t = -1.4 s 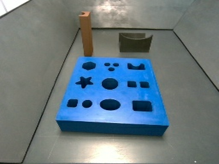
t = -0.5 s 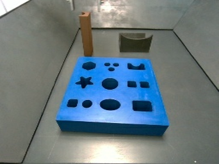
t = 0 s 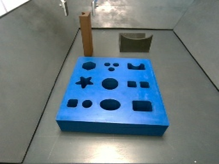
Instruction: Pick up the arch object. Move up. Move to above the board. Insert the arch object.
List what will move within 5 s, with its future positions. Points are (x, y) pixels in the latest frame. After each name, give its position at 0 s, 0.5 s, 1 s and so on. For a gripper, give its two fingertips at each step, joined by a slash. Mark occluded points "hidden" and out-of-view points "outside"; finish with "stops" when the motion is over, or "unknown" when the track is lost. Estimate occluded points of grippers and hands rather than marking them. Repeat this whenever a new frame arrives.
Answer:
brown arch peg: (87, 34) (85, 34) (84, 34) (83, 34) (83, 30) (78, 21) (65, 10) (59, 0) (86, 0) (99, 0) (111, 0)
gripper: (94, 16)/(70, 16) (93, 27)/(79, 27) (92, 28)/(82, 28) (90, 28)/(80, 28) (91, 24)/(80, 25) (88, 12)/(77, 13) outside outside outside outside outside

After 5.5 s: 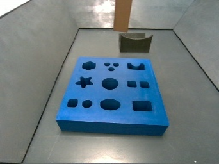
brown arch peg: (123, 1) (128, 4) (131, 6) (131, 8) (134, 17) (137, 24) (145, 28) (147, 33) (145, 40) stops
gripper: outside outside outside outside (143, 4)/outside (142, 12)/(141, 8) (149, 19)/(148, 14) (150, 26)/(149, 21) (149, 38)/(147, 32) (147, 38)/(146, 32) (149, 38)/(148, 32)

